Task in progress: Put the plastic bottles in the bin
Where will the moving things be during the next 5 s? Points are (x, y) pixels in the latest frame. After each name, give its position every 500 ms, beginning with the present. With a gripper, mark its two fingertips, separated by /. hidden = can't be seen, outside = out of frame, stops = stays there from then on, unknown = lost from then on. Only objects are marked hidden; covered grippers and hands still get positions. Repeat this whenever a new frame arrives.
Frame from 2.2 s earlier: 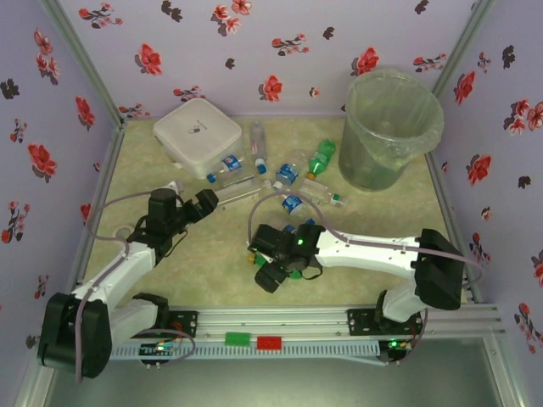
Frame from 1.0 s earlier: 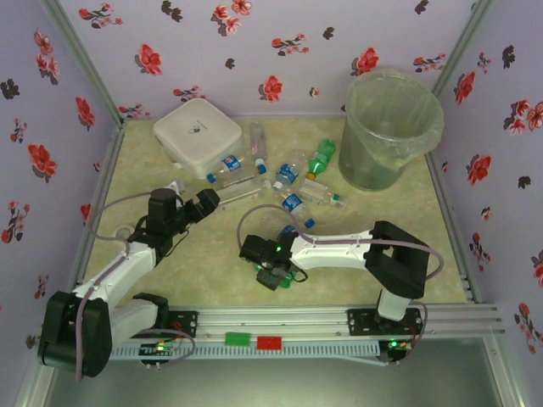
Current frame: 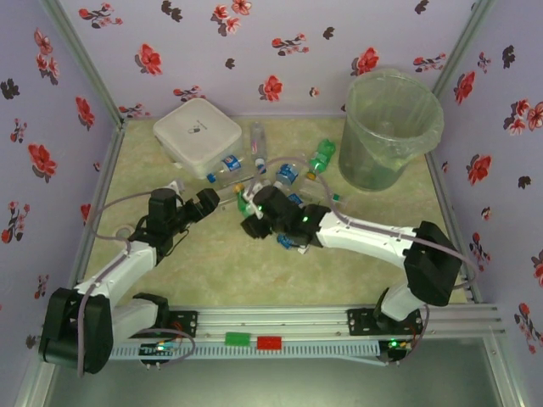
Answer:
green plastic bottle: (249, 212) (301, 174) (353, 136) (376, 124) (378, 130) (381, 136) stops
clear bottle with cream label: (240, 192) (240, 192) (240, 192) (240, 192) (240, 192) (240, 192) (241, 194) (242, 196) (243, 198) (240, 192) (265, 174)
robot's left gripper: (196, 208)/(215, 195) (201, 203)/(220, 190) (204, 202)/(224, 191) (204, 199)/(225, 189) (209, 175)/(232, 172) (213, 181)/(237, 182) (219, 197)/(243, 200) (221, 206)/(245, 212) (231, 207)/(243, 212) (227, 206)/(239, 210) (258, 195)/(270, 198)
robot's right gripper: (248, 221)/(261, 210) (321, 96)/(341, 94) (373, 90)/(392, 92) (366, 105)/(398, 110) (357, 96)/(393, 104) (292, 180)/(320, 184) (283, 189)/(310, 194) (284, 189)/(310, 195) (289, 191)/(316, 197) (296, 185)/(323, 191) (303, 165)/(329, 171)

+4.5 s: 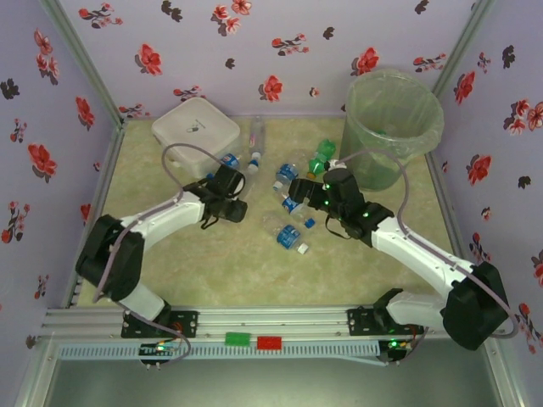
clear bottle with cream label: (240, 192) (265, 174) (290, 177) (310, 153) (329, 129) (380, 96) (392, 100) (381, 107) stops
robot's left gripper: (227, 206)/(240, 210) (258, 195)/(270, 198) (283, 197)/(294, 202) (286, 202)/(298, 207) (252, 195)/(277, 198) (231, 199)/(256, 195) (234, 195)/(258, 192) (229, 194)/(253, 190) (211, 185)/(235, 179) (210, 192)/(233, 183) (186, 199)/(207, 185)
robot's right gripper: (296, 185)/(323, 191) (303, 165)/(329, 172) (291, 163)/(310, 168) (291, 166)/(302, 170) (316, 136)/(330, 141) (386, 57)/(404, 65) (400, 67)/(419, 73) (385, 78)/(418, 89) (389, 82)/(423, 95) (324, 153)/(351, 155) (278, 225)/(303, 215)

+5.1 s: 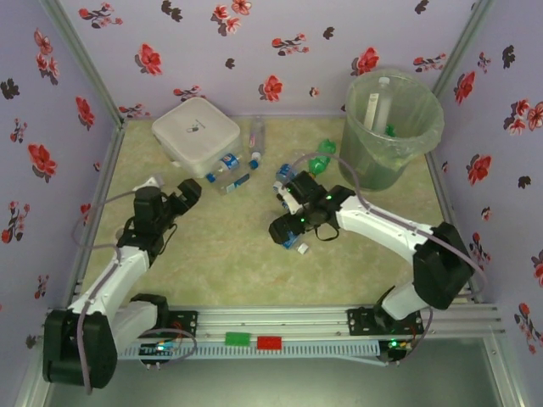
blue-label bottle with white cap: (284, 233) (283, 232) (280, 231) (285, 203) (335, 123) (403, 100) (397, 131) hidden hidden (402, 136) (402, 136)
robot's left gripper: (177, 201)/(195, 184) (165, 208)/(181, 188) (169, 208)/(180, 186) (178, 197)/(190, 177) (215, 189)/(238, 181) (218, 213)/(242, 208) (217, 198)/(243, 195) (220, 181)/(247, 181) (226, 178)/(253, 182) (222, 176)/(247, 182) (219, 179)/(243, 185)
robot's right gripper: (277, 234)/(302, 221) (274, 245)/(290, 228) (275, 241)/(284, 232) (269, 212)/(279, 204) (331, 111)/(346, 111) (400, 91)/(414, 96) (396, 90)/(427, 104) (375, 109)/(407, 121) (328, 170)/(357, 176) (325, 194)/(353, 201) (320, 192)/(348, 199)

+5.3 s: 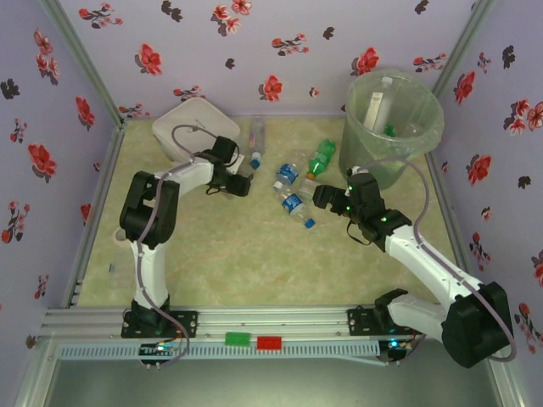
square clear bottle with blue cap: (239, 180) (258, 179) (277, 178) (291, 180) (295, 182) (320, 160) (361, 123) (387, 102) hidden hidden (392, 132)
robot's left gripper: (227, 185)/(244, 190) (237, 199)/(248, 201) (271, 194)/(279, 195) (290, 199)/(298, 201) (292, 203)/(302, 206) (277, 189)/(298, 196) (220, 179)/(245, 174) (215, 197)/(239, 190) (208, 201)/(233, 195) (208, 175)/(235, 172) (225, 149)/(249, 153)
robot's right gripper: (320, 192)/(347, 198) (312, 188)/(337, 195) (297, 176)/(317, 183) (290, 175)/(305, 179) (291, 176)/(300, 178) (299, 175)/(310, 178) (354, 116)/(368, 121) (388, 80)/(405, 88) (392, 85)/(421, 100) (396, 75)/(429, 92) (347, 124)/(380, 134)

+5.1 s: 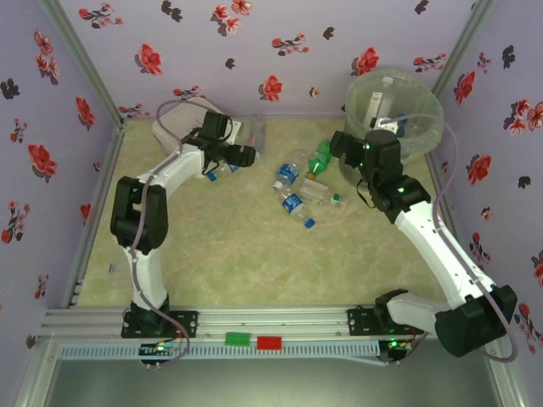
blue-label bottle with blue cap: (229, 164) (231, 165) (233, 167) (234, 170) (235, 174) (251, 177) (270, 182) (291, 176) (340, 118) (384, 93) (381, 118)
robot's left gripper: (226, 151)/(250, 156) (223, 157)/(246, 164) (224, 159)/(245, 166) (225, 173)/(244, 180) (227, 178)/(240, 181) (249, 173)/(262, 176) (279, 191)/(289, 197) (277, 187)/(295, 197) (224, 180)/(250, 179) (183, 194)/(208, 183) (188, 197)/(213, 187)
robot's right gripper: (341, 135)/(372, 146) (327, 149)/(355, 159) (319, 154)/(346, 164) (319, 154)/(346, 164) (310, 153)/(336, 160) (287, 162)/(303, 167) (271, 172)/(284, 174) (278, 171)/(288, 172) (343, 89)/(357, 94) (388, 71)/(404, 79) (375, 82)/(404, 95)

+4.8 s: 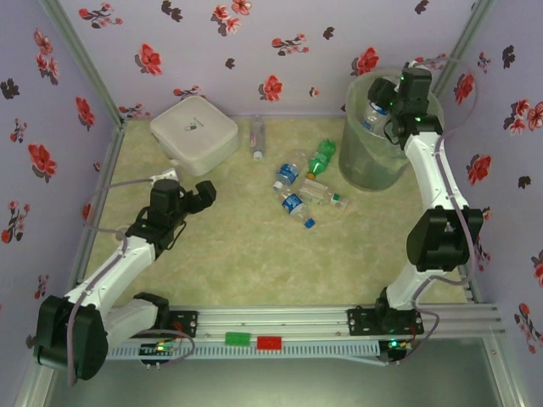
blue-label bottle with blue cap: (379, 109) (383, 130) stops
slim clear bottle with white cap: (257, 137) (257, 137) hidden hidden hidden hidden hidden (253, 158) (262, 166) (275, 161) (312, 149)
robot's left gripper: (183, 197)/(209, 186) (202, 183)/(227, 174) (239, 157)/(264, 151) (247, 147)/(273, 145) (248, 151)/(269, 150) (251, 152)/(265, 151) (242, 153)/(256, 153) (248, 177)/(261, 181) (254, 185)/(266, 190) (223, 181)/(249, 189) (173, 200)/(199, 188)
robot's right gripper: (379, 86)/(398, 96) (384, 74)/(416, 87) (344, 144)/(374, 152) (336, 154)/(363, 162) (335, 151)/(362, 160) (331, 151)/(357, 160) (300, 150)/(322, 157) (255, 153)/(274, 154) (252, 153)/(262, 154) (263, 150)/(272, 151) (325, 119)/(338, 120)

